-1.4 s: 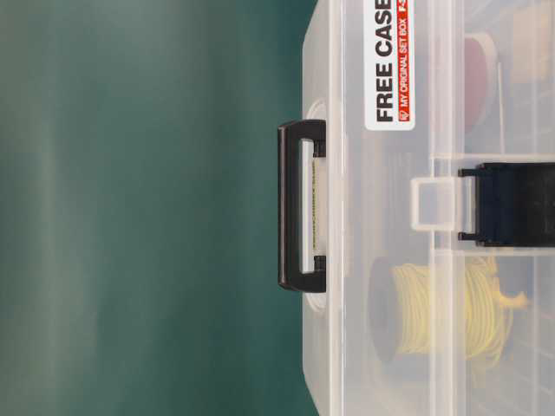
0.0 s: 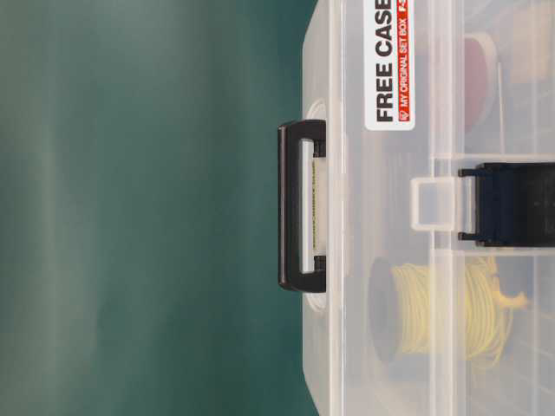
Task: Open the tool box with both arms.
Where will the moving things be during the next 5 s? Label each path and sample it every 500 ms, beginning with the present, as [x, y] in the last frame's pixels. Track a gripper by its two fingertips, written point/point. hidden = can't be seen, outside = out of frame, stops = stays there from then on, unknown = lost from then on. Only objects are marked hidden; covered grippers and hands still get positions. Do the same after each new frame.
translucent tool box lid: [368, 198] [368, 199] [368, 199] [367, 198] [340, 196] [309, 203] [297, 204] [288, 205] [280, 205] [272, 205] [274, 207]
left gripper: outside outside outside outside outside outside outside outside outside [238, 37]/[227, 35] [241, 44]/[179, 27]

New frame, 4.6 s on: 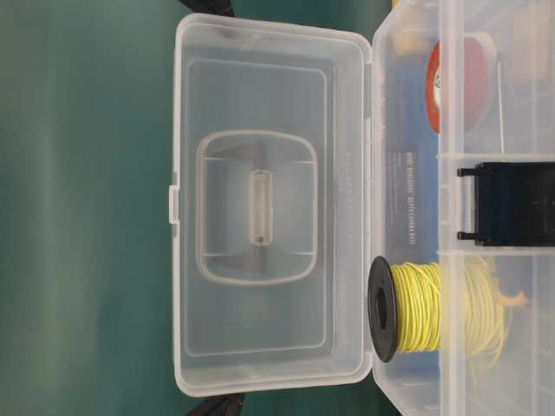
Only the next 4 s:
translucent tool box lid: [271, 205] [274, 208] [278, 210] [297, 210] [303, 210] stops
left gripper: [238, 37]/[227, 35] [241, 46]/[168, 26] [245, 54]/[109, 17] [233, 17]/[188, 5] [233, 6]/[227, 4] [238, 15]/[230, 20] outside outside outside
right gripper: [244, 386]/[232, 384] [252, 381]/[241, 379] [260, 376]/[249, 373] [265, 403]/[257, 402] [258, 410]/[250, 407] outside outside outside outside

